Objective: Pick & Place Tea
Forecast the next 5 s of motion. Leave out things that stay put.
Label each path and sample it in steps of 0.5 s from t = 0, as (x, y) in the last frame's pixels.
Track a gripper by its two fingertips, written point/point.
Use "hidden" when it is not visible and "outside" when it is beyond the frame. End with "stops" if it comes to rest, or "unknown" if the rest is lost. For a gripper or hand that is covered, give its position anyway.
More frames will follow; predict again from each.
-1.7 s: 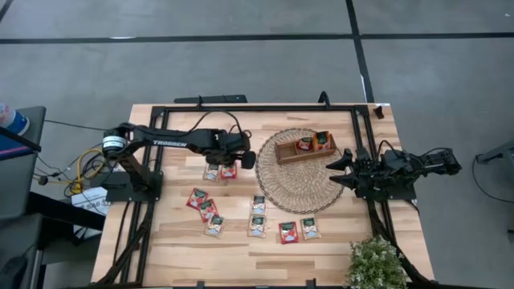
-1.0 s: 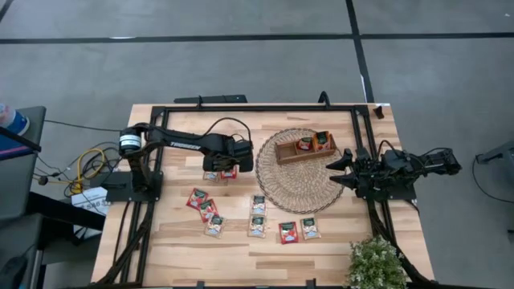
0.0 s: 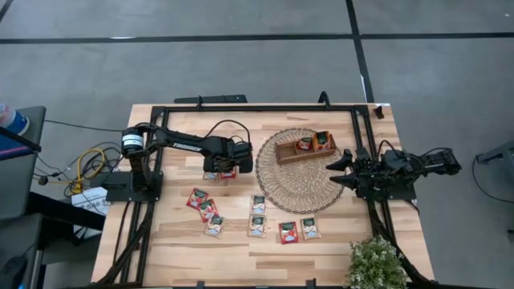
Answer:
robot's left gripper: (225, 171)/(242, 171) (226, 171)/(242, 171) (225, 171)/(241, 172) (227, 172)/(239, 173) (229, 173)/(240, 174) (231, 172)/(237, 173) (235, 168)/(238, 168) (255, 158)/(258, 160) (269, 154)/(272, 155) (272, 158)/(275, 160) (276, 158)/(278, 162)
robot's right gripper: (330, 179)/(326, 169) (330, 179)/(326, 169) (330, 179)/(326, 169) (330, 179)/(326, 169) (330, 179)/(326, 169) (329, 178)/(326, 168) (329, 178)/(326, 168) (331, 177)/(327, 166) (331, 168)/(328, 158) (339, 160)/(334, 151) (327, 161)/(323, 156)

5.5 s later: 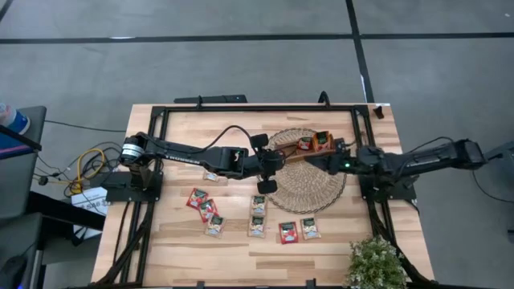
red tea bag: (278, 156) (277, 156) (276, 156) (276, 157) (276, 157) (276, 158) (287, 158) (304, 147) (305, 144) (305, 145) hidden
robot's left gripper: (279, 158)/(280, 162) (276, 156)/(277, 160) (276, 156)/(276, 160) (276, 158)/(276, 162) (276, 158)/(277, 161) (274, 155)/(275, 160) (256, 157)/(258, 165) (250, 149)/(252, 155) (244, 144)/(247, 150) (243, 146)/(246, 152) (249, 148)/(253, 155)
robot's right gripper: (305, 159)/(304, 158) (282, 161)/(284, 160) (277, 161)/(279, 160) (278, 159)/(279, 158) (278, 158)/(278, 158) (279, 158)/(279, 158) (287, 157)/(287, 157) (316, 144)/(316, 144) (309, 141)/(309, 141) (310, 141)/(310, 141) (308, 146)/(308, 146)

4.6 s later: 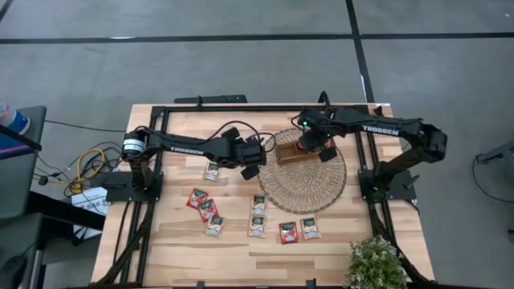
robot's left gripper: (245, 147)/(248, 153) (250, 149)/(253, 155) (252, 149)/(256, 155) (253, 151)/(256, 157) (253, 150)/(256, 157) (253, 150)/(256, 157) (253, 150)/(256, 157) (251, 150)/(254, 157) (246, 149)/(249, 155) (247, 150)/(251, 156) (262, 149)/(265, 155)
robot's right gripper: (310, 141)/(310, 141) (308, 147)/(308, 147) (308, 143)/(308, 143) (311, 146)/(311, 146) (312, 145)/(311, 144) (311, 139)/(310, 138) (312, 130)/(309, 124) (310, 119)/(308, 113) (321, 124)/(322, 118) (350, 130)/(353, 124) (339, 147)/(339, 141)

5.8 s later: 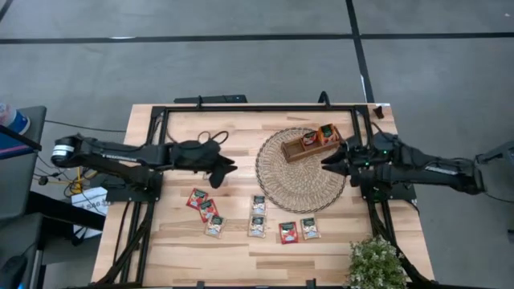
robot's left gripper: (236, 163)/(238, 168) (215, 184)/(218, 188) (190, 190)/(197, 192) (191, 188)/(197, 190) (201, 194)/(207, 195) (198, 205)/(204, 205) (204, 209)/(210, 207) (205, 211)/(210, 208) (204, 213)/(209, 210) (202, 210)/(209, 208) (200, 209)/(213, 205)

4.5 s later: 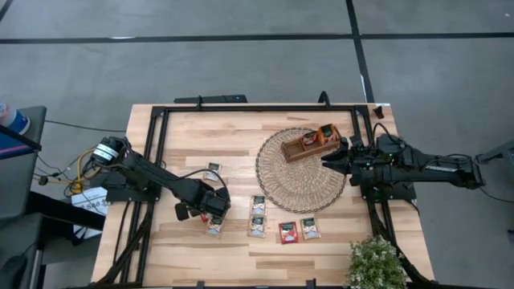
red tea bag: (208, 213) (208, 213) (208, 213) (208, 213) (209, 212) hidden hidden hidden (264, 153) (271, 154) (273, 156)
robot's left gripper: (202, 210)/(209, 208) (200, 209)/(213, 205) (199, 212)/(211, 207) (200, 213)/(213, 208) (204, 211)/(211, 208) (205, 205)/(209, 203) (207, 202)/(210, 201) (223, 189)/(226, 189) (259, 159)/(261, 160) (273, 154)/(275, 156) (274, 155)/(275, 157)
robot's right gripper: (322, 164)/(321, 159) (322, 164)/(321, 159) (322, 164)/(320, 159) (322, 164)/(321, 159) (322, 164)/(321, 159) (322, 164)/(321, 159) (322, 164)/(320, 159) (323, 167)/(321, 162) (319, 171)/(315, 167) (303, 160)/(300, 157) (290, 164)/(287, 157)

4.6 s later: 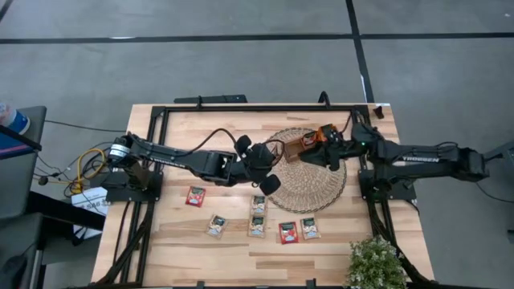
red tea bag: (273, 155) (273, 156) (273, 158) (273, 159) (275, 160) (278, 162) (285, 159) (297, 150) (309, 140) stops
robot's left gripper: (274, 155)/(275, 157) (274, 156)/(276, 158) (274, 157)/(276, 159) (275, 158)/(276, 160) (277, 158)/(279, 160) (276, 157)/(278, 160) (275, 155)/(277, 159) (257, 156)/(259, 159) (252, 157)/(254, 160) (268, 154)/(270, 157) (273, 152)/(274, 156)
robot's right gripper: (301, 159)/(298, 155) (287, 163)/(284, 157) (280, 165)/(278, 159) (279, 163)/(278, 158) (278, 160)/(278, 158) (279, 160)/(279, 160) (298, 160)/(298, 160) (315, 141)/(315, 141) (317, 138)/(317, 138) stops

